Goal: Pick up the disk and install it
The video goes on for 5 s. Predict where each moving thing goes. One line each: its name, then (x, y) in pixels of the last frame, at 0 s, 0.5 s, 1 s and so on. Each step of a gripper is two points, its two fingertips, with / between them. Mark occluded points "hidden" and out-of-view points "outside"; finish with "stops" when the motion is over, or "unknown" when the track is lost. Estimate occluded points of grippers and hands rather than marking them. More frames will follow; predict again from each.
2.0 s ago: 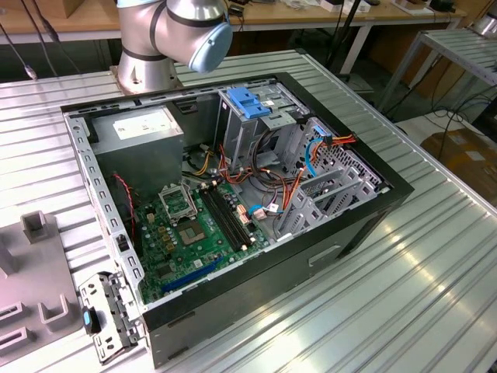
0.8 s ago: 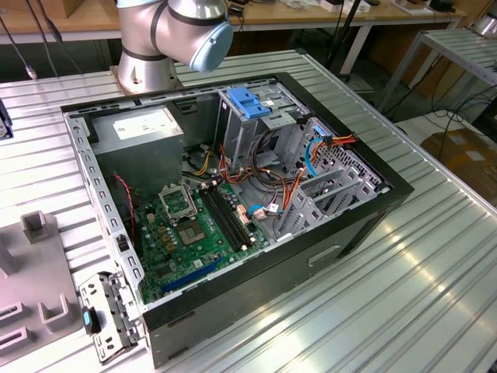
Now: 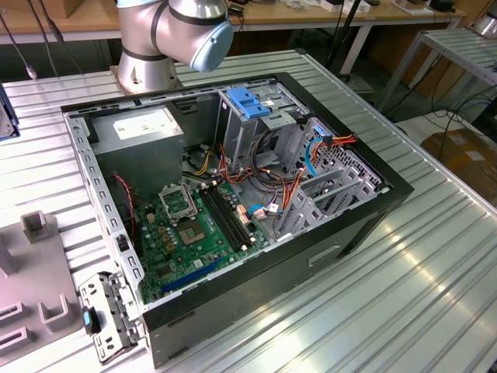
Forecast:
hard drive in blue caddy: (6, 117) (8, 112) (10, 107) (11, 101) (13, 96) (15, 90) (17, 84) (19, 78) (21, 75) (26, 72) (30, 70)

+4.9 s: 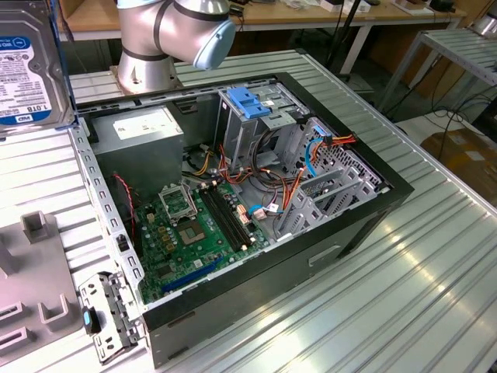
hard drive in blue caddy: (30, 70) (33, 70) (37, 72) (42, 75) (52, 74) (61, 73) (69, 73) (77, 72) (88, 72) (95, 71) (105, 71)
gripper: outside outside outside outside (6, 48)/(11, 64) (19, 48)/(24, 64) (28, 48)/(34, 63) (40, 48)/(46, 63) (51, 48)/(58, 62) (60, 48)/(67, 62) (69, 47)/(76, 62)

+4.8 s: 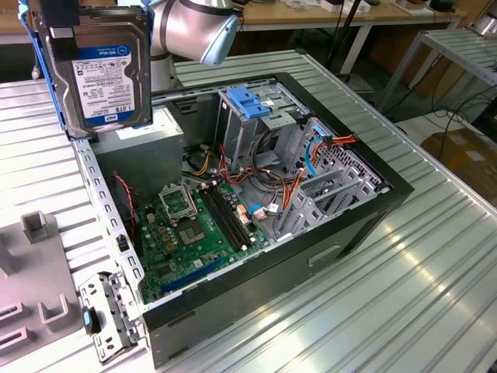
hard drive in blue caddy: (99, 71) (114, 70) (133, 69) (159, 68) (175, 67) (177, 68) (178, 69) (180, 69) (181, 70) (183, 73) (184, 75)
gripper: (66, 48)/(72, 62) (77, 47)/(85, 62) (108, 47)/(116, 61) (133, 46)/(141, 59) (153, 45)/(162, 57) (154, 45)/(163, 57) (154, 45)/(163, 57) (155, 46)/(164, 58) (157, 49)/(166, 61) (158, 51)/(168, 63) (160, 53)/(170, 66)

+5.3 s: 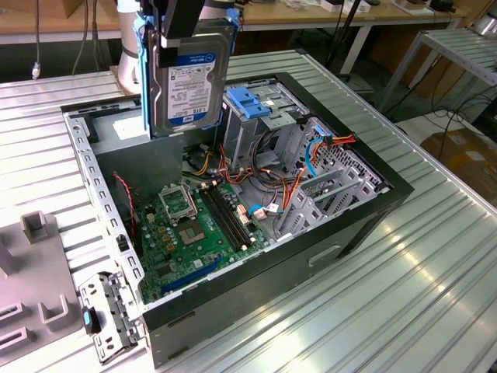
hard drive in blue caddy: (185, 76) (186, 77) (187, 79) (189, 82) (191, 84) (193, 87) (194, 90) (196, 92) (198, 95) (200, 97) (202, 100)
gripper: (161, 54)/(170, 67) (162, 56)/(172, 69) (163, 57)/(173, 70) (164, 59)/(174, 72) (166, 61)/(176, 75) (168, 64)/(178, 77) (170, 67)/(181, 81) (172, 69)/(182, 83) (174, 72)/(185, 87) (176, 75)/(187, 90) (179, 78)/(190, 93)

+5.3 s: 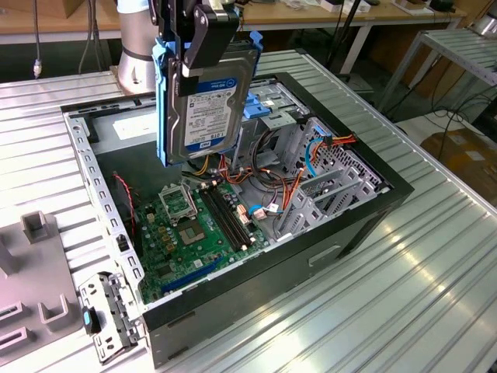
hard drive in blue caddy: (203, 102) (204, 102) (204, 102) (204, 102) (208, 103) (215, 104) (222, 105) (229, 107) (236, 110) (242, 117) (246, 123)
gripper: (180, 80)/(191, 94) (180, 80)/(191, 95) (180, 80)/(191, 95) (180, 80)/(191, 95) (181, 82)/(192, 96) (185, 85)/(196, 100) (195, 84)/(207, 98) (208, 82)/(219, 96) (214, 87)/(226, 101) (222, 96)/(235, 112) (224, 99)/(237, 115)

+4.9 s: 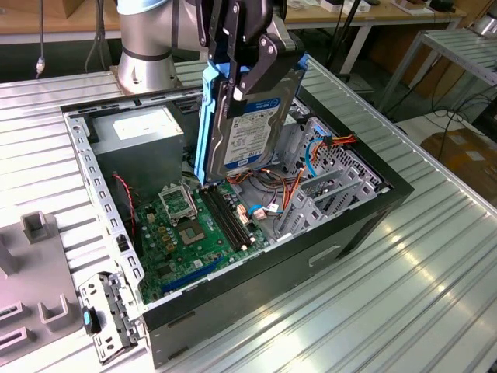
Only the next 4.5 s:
hard drive in blue caddy: (246, 123) (246, 123) (256, 119) (276, 113) (276, 113) (277, 113) (279, 114) (288, 119) (297, 124) (305, 132)
gripper: (224, 99)/(237, 115) (225, 99)/(237, 115) (225, 99)/(238, 115) (259, 92)/(272, 106) (259, 92)/(272, 107) (259, 92)/(272, 107) (261, 95)/(275, 110) (273, 96)/(286, 111) (280, 102)/(294, 117) (291, 111)/(305, 126)

